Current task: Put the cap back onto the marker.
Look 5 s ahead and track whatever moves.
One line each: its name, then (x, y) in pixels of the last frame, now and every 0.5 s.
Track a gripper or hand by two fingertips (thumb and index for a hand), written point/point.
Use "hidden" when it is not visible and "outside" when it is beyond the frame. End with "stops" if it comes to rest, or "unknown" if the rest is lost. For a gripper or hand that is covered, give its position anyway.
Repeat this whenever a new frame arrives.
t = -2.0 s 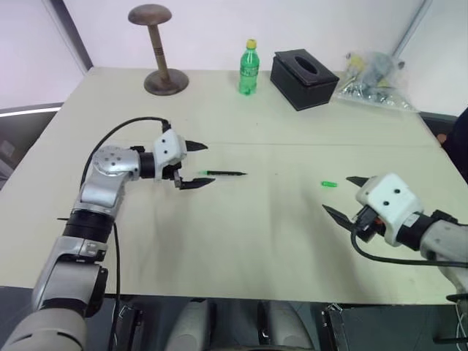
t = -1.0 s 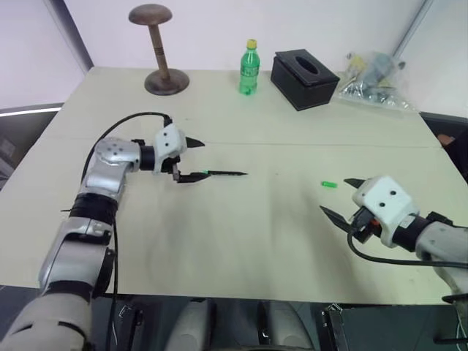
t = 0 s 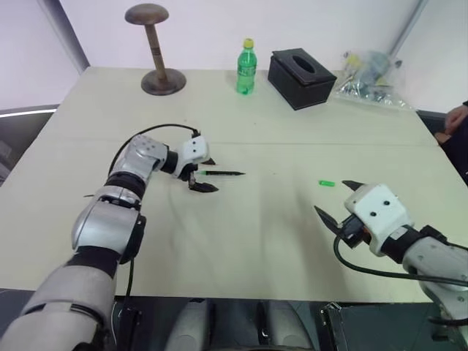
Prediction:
black marker: (222, 173) (222, 173) (222, 179) (222, 181) (224, 184) (225, 181) (227, 178) (238, 175) (229, 175) stops
left gripper: (216, 165)/(219, 189) (219, 167)/(223, 192) (222, 175)/(224, 184) (223, 179)/(224, 184) (225, 182)/(226, 186) (226, 179)/(227, 183) (227, 176)/(227, 181) (237, 173)/(237, 178) (227, 173)/(227, 178) stops
right gripper: (341, 181)/(314, 205) (350, 181)/(320, 204) (351, 183)/(322, 205) (352, 183)/(323, 206) (352, 183)/(323, 206) (349, 184)/(321, 207) (347, 184)/(320, 208) (348, 167)/(329, 189) (322, 174)/(311, 195) (326, 169)/(315, 189) (332, 168)/(320, 188)

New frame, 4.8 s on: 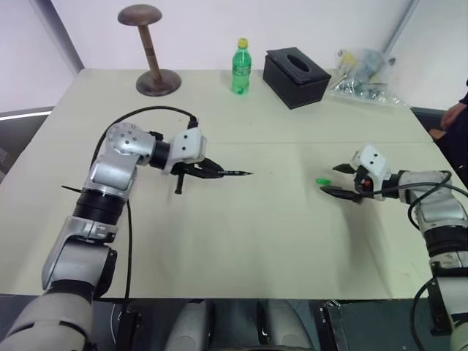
black marker: (226, 173) (225, 173) (224, 174) (231, 174) (245, 172) (257, 171) (257, 172) (257, 173) (259, 173) stops
green marker cap: (323, 181) (323, 181) (323, 179) (318, 181) (306, 181) (296, 181) (297, 180) (298, 179) (295, 178) stops
left gripper: (224, 171)/(224, 176) (223, 171)/(223, 176) (222, 172)/(222, 177) (229, 172)/(229, 177) (244, 170)/(243, 175) (256, 168)/(255, 174) (255, 170)/(254, 175) (254, 170)/(254, 175) (257, 170)/(256, 175) stops
right gripper: (332, 168)/(320, 188) (332, 168)/(320, 187) (325, 173)/(320, 182) (318, 179)/(316, 184) (306, 179)/(304, 184) (296, 178)/(293, 184) (297, 177)/(295, 183) (298, 176)/(295, 183) (295, 175)/(293, 182) stops

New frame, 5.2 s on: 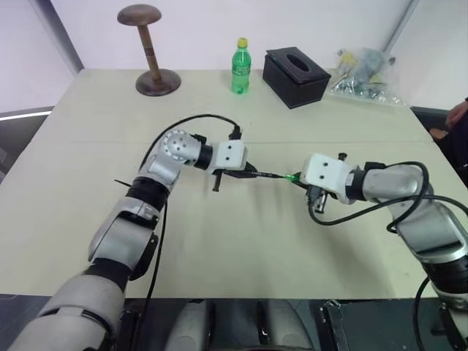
green marker cap: (292, 178) (290, 179) (288, 178) (288, 180) (292, 180) (290, 179) (288, 179) (288, 180) (289, 179) (284, 175) (281, 174)
right gripper: (292, 175)/(291, 181) (291, 176)/(289, 182) (290, 176)/(288, 182) (290, 177)/(287, 183) (293, 178)/(291, 183) (292, 177)/(290, 182) (291, 177)/(288, 183) (291, 178)/(288, 183) (291, 177)/(288, 182) (287, 173)/(284, 178) (283, 172)/(281, 177)

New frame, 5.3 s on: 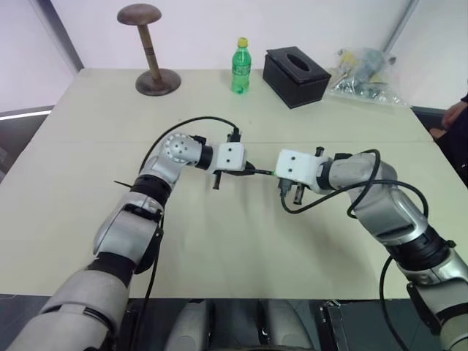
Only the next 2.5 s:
black marker: (257, 171) (253, 176) (244, 177) (219, 177) (197, 186) (189, 190)
green marker cap: (279, 174) (275, 179) (263, 175) (232, 167) (209, 175) (200, 178)
left gripper: (256, 169)/(255, 173) (253, 174)/(252, 178) (241, 176)/(241, 181) (213, 177)/(218, 183) (190, 181)/(207, 195) (180, 183)/(202, 200)
right gripper: (281, 172)/(279, 177) (290, 173)/(282, 186) (297, 175)/(285, 194) (296, 176)/(283, 195) (295, 179)/(281, 197) (295, 180)/(281, 198)
human hand: (445, 125)/(442, 128) (446, 126)/(444, 129) (443, 126)/(441, 129) (434, 128)/(431, 131) outside outside

